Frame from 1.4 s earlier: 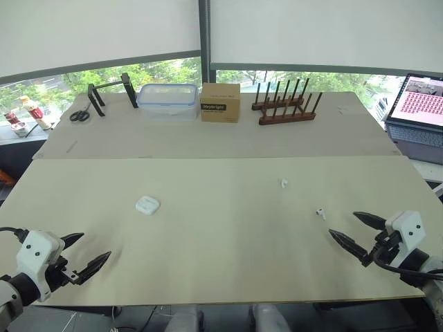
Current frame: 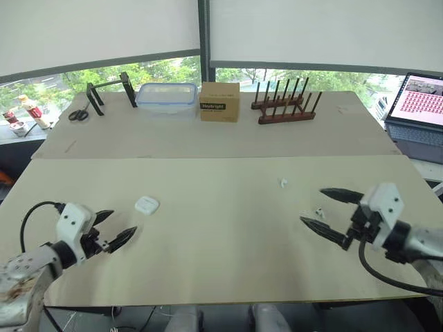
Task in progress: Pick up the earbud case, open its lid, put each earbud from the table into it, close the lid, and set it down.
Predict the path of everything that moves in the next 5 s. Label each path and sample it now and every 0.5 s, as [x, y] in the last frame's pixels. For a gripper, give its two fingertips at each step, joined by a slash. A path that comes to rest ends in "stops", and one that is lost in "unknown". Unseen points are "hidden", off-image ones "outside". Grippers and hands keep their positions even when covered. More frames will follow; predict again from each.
white earbud case: [147, 205] [148, 205] [148, 205] [169, 201] [204, 194] [219, 191] [231, 188] [229, 185] [233, 190] [235, 191] [245, 197]
left gripper: [114, 211]/[137, 227] [126, 206]/[147, 220] [138, 201]/[157, 213] [164, 193]/[179, 208] [199, 183]/[210, 205] [216, 179]/[222, 204] [230, 175]/[233, 203] [228, 172]/[232, 200] [232, 177]/[235, 205] [235, 178]/[237, 205] [227, 183]/[231, 211]
right gripper: [320, 190]/[300, 217] [295, 186]/[282, 218] [270, 182]/[264, 219] [257, 181]/[252, 216] [252, 181]/[244, 210] [242, 189]/[236, 205] [236, 194]/[231, 201] [237, 195]/[232, 201] [242, 198]/[236, 203] [234, 196]/[228, 202] [248, 197]/[242, 207]

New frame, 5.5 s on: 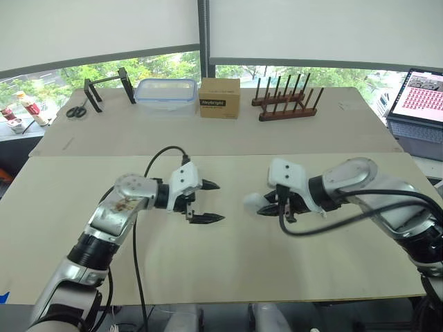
white earbud case: [256, 203] [257, 210] [254, 207] [252, 203] [250, 192] [253, 184] [252, 189] [226, 172] [216, 172] [219, 175] [225, 182]
left gripper: [220, 187]/[225, 217] [250, 187]/[248, 220] [252, 190]/[253, 221] [249, 196]/[253, 210] [246, 187]/[253, 199] [247, 181]/[255, 191] [246, 187]/[255, 199] [222, 173]/[231, 181] [213, 174]/[221, 181] [215, 178]/[225, 185] [220, 184]/[230, 192]
right gripper: [262, 198]/[256, 212] [261, 203]/[258, 219] [258, 201]/[255, 216] [260, 196]/[257, 214] [268, 178]/[267, 207] [259, 154]/[253, 187] [260, 149]/[253, 179] [305, 176]/[288, 198] [365, 239]/[334, 254] [346, 215]/[317, 228] [302, 184]/[282, 191]

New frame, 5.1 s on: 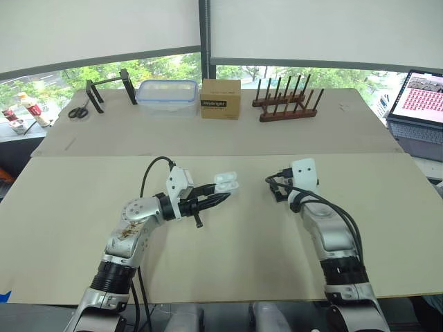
white earbud case: [226, 183] [225, 188] [224, 194] [226, 203] [229, 211] [233, 216] [236, 222] stops
left gripper: [221, 185]/[231, 194] [220, 190]/[230, 198] [219, 197]/[228, 205] [222, 205]/[231, 213] [225, 213]/[234, 222] [227, 218]/[237, 227] [230, 222]/[239, 232] stops
right gripper: [293, 178]/[275, 183] [285, 181]/[278, 185] [274, 190]/[269, 195] [289, 217]/[288, 226] [305, 244]/[306, 258] [313, 252]/[315, 269] [324, 250]/[323, 267] [321, 255]/[320, 272] [318, 258]/[317, 275] [319, 258]/[318, 275] [321, 259]/[320, 272]

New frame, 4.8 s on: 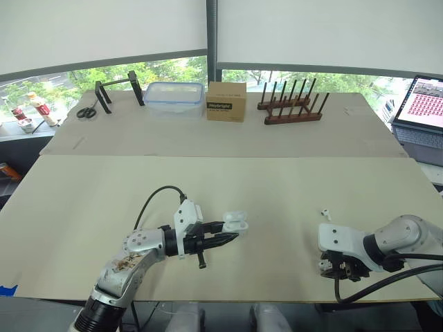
white earbud case: [235, 223] [237, 224] [237, 198] [237, 173] [236, 157] [236, 158] [236, 159] [236, 162] [237, 173] [239, 184] [242, 188]
white earbud: [325, 266] [324, 263] [283, 217] [246, 175] [232, 153] [232, 156] [232, 160] [232, 165] [234, 175] [235, 186] [238, 190]
left gripper: [230, 225]/[239, 234] [231, 225]/[240, 234] [233, 199]/[243, 207] [234, 174]/[244, 181] [234, 159]/[245, 165] [234, 160]/[244, 166] [233, 161]/[243, 168] [232, 165]/[242, 171] [233, 175]/[243, 183] [234, 185]/[244, 194] [237, 189]/[247, 197]
right gripper: [321, 258]/[320, 275] [320, 259]/[318, 269] [284, 213]/[280, 220] [252, 169]/[246, 174] [239, 144]/[232, 145] [250, 146]/[238, 149] [261, 147]/[243, 154] [279, 157]/[257, 167] [326, 198]/[303, 213] [369, 233]/[344, 252] [346, 211]/[319, 222]

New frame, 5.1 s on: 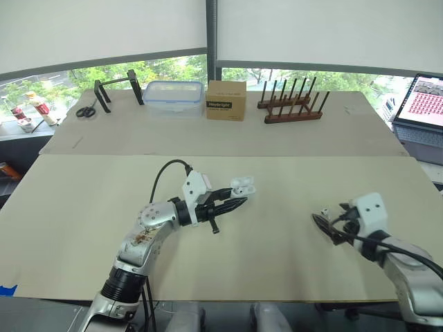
white earbud case: [243, 188] [242, 192] [241, 194] [243, 197] [247, 205] [249, 208] [250, 210] [250, 212] [249, 212] [250, 210] [251, 191]
white earbud: [238, 190] [237, 195] [236, 196] [238, 200] [243, 207] [244, 210] [245, 212] [245, 214] [245, 214] [246, 212] [246, 193]
white earbud: [326, 214] [326, 214] hidden hidden [341, 270] [342, 270] [343, 270] [344, 269] [344, 269] [340, 260] [289, 200]
left gripper: [238, 190]/[248, 198] [237, 194]/[246, 202] [236, 195]/[246, 204] [238, 199]/[248, 208] [242, 207]/[252, 215] [244, 210]/[254, 218] [245, 211]/[255, 220] [245, 213]/[255, 222] [244, 214]/[254, 223] [245, 212]/[255, 221] [246, 193]/[256, 201]
right gripper: [339, 204]/[312, 214] [328, 214]/[308, 213] [320, 215]/[309, 217] [320, 228]/[317, 234] [332, 259]/[334, 268] [338, 263]/[339, 276] [341, 260]/[341, 277] [340, 258]/[340, 276] [339, 257]/[339, 275] [334, 253]/[333, 266] [287, 196]/[283, 204]

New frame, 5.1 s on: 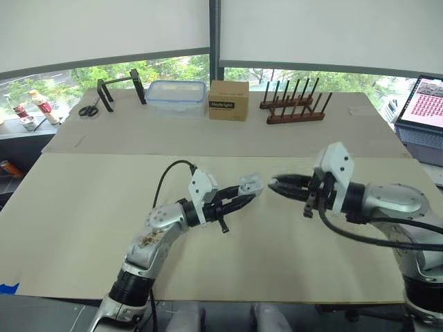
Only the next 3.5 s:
white earbud case: [251, 185] [251, 179] [251, 179] [262, 200] [271, 217] [268, 216] [261, 212] [252, 209]
white earbud: [246, 187] [247, 181] [247, 181] [257, 201] [266, 218] hidden hidden hidden
white earbud: [273, 182] [257, 166] [257, 173] [269, 199] [278, 221] hidden hidden hidden
left gripper: [246, 187]/[256, 195] [247, 180]/[258, 188] [247, 180]/[258, 188] [256, 199]/[266, 211] [264, 214]/[272, 229] [262, 210]/[270, 224] [255, 207]/[264, 219] [245, 204]/[256, 215]
right gripper: [273, 178]/[268, 185] [257, 160]/[251, 167] [257, 167]/[251, 174] [274, 171]/[269, 176] [285, 181]/[281, 184] [278, 211]/[275, 215] [282, 223]/[279, 227] [288, 218]/[284, 221]

